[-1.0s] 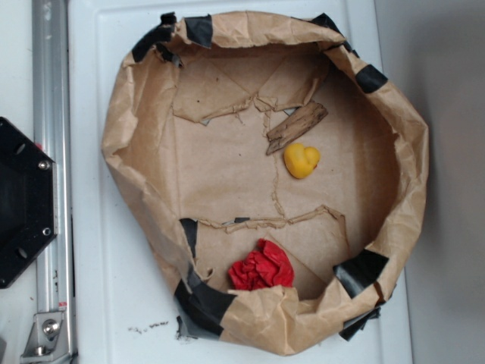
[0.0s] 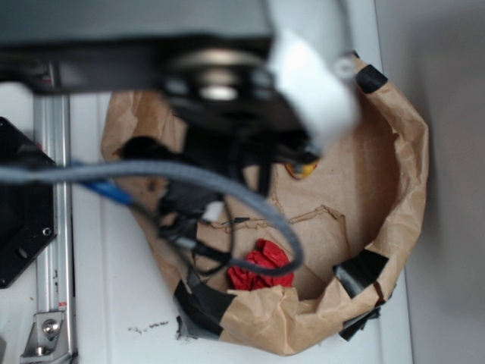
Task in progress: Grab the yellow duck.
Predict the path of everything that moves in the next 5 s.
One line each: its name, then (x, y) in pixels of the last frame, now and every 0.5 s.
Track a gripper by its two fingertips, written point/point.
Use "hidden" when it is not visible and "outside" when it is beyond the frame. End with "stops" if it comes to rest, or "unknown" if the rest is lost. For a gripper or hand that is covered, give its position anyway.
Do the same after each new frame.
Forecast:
black robot gripper: (199, 106)/(277, 121) (215, 112)/(291, 127) (232, 119)/(305, 133) (242, 130)/(313, 144) (247, 145)/(316, 158) (253, 160)/(320, 172) (255, 166)/(321, 177) (257, 159)/(321, 170) (273, 148)/(337, 161) (284, 136)/(342, 156) (292, 125)/(349, 150)

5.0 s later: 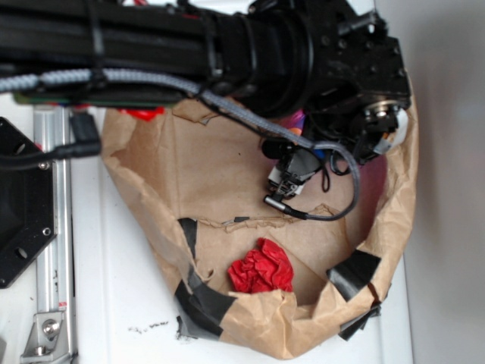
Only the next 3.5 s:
brown wood piece: hidden (272, 119) (271, 121) hidden hidden hidden hidden (262, 130)
black robot gripper: (292, 125)/(349, 150) (271, 132)/(328, 154) (267, 140)/(325, 159) (272, 149)/(324, 166) (283, 147)/(319, 159) (281, 139)/(322, 149) (280, 131)/(324, 140) (279, 125)/(326, 133)

